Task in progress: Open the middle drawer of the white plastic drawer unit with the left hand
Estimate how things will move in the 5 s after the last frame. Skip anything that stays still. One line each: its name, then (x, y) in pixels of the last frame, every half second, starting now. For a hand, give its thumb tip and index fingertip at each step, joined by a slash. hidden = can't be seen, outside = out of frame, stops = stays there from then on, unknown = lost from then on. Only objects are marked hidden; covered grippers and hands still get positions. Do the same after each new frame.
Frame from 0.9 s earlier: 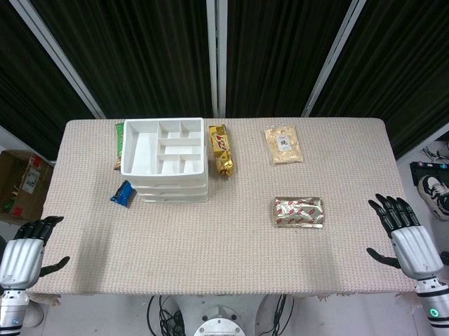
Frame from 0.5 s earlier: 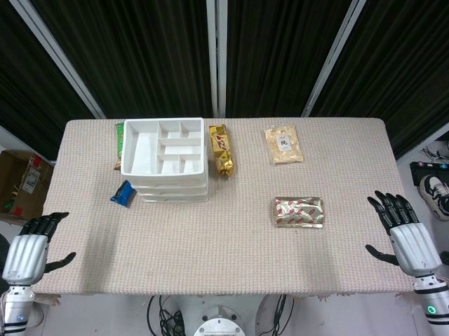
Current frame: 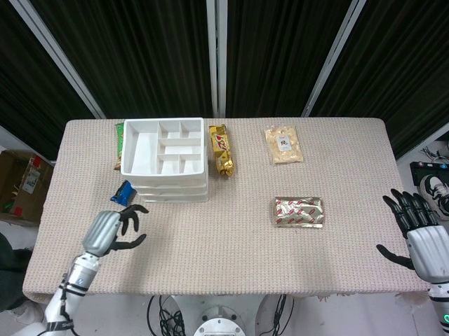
clear plastic middle drawer: (168, 172) (168, 172) (168, 172) (169, 171) (169, 171) (167, 176) (167, 178) (167, 178) (167, 178) (166, 197) (167, 202)
small black block with grey stripe: hidden hidden hidden hidden hidden hidden (170, 177) (170, 177) (170, 177) (169, 195) (171, 202)
left robot hand: (145, 235)/(148, 211) (182, 218)/(180, 189) (179, 211)/(175, 186) (180, 204)/(176, 183) (179, 202)/(178, 184) (175, 213)/(175, 195) (168, 227)/(165, 200) (145, 225)/(147, 202) (147, 215)/(152, 192) (145, 232)/(152, 217) (144, 240)/(153, 216)
right robot hand: (377, 246)/(384, 197) (376, 246)/(382, 197) (377, 247)/(383, 198) (378, 247)/(385, 198) (379, 247)/(386, 198) (377, 249)/(383, 200) (378, 248)/(384, 200) (380, 248)/(387, 199) (385, 246)/(393, 197) stops

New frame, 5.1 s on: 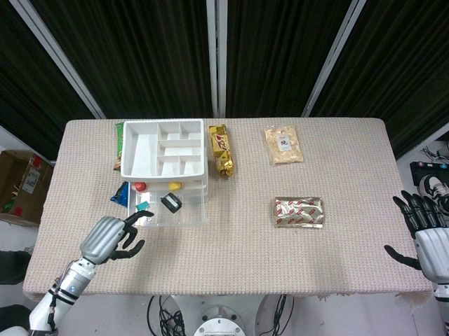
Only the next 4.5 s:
small black block with grey stripe: (171, 203) (171, 203) (171, 203) (171, 203) (172, 203) (169, 201) (195, 246) (206, 264) (205, 266) (202, 267)
left robot hand: (144, 241)/(154, 214) (139, 228)/(148, 199) (154, 215)/(169, 191) (164, 210)/(182, 190) (167, 210)/(184, 193) (164, 207)/(178, 193) (193, 252)/(206, 243) (205, 268)/(220, 260) (197, 258)/(216, 238) (155, 220)/(164, 194)

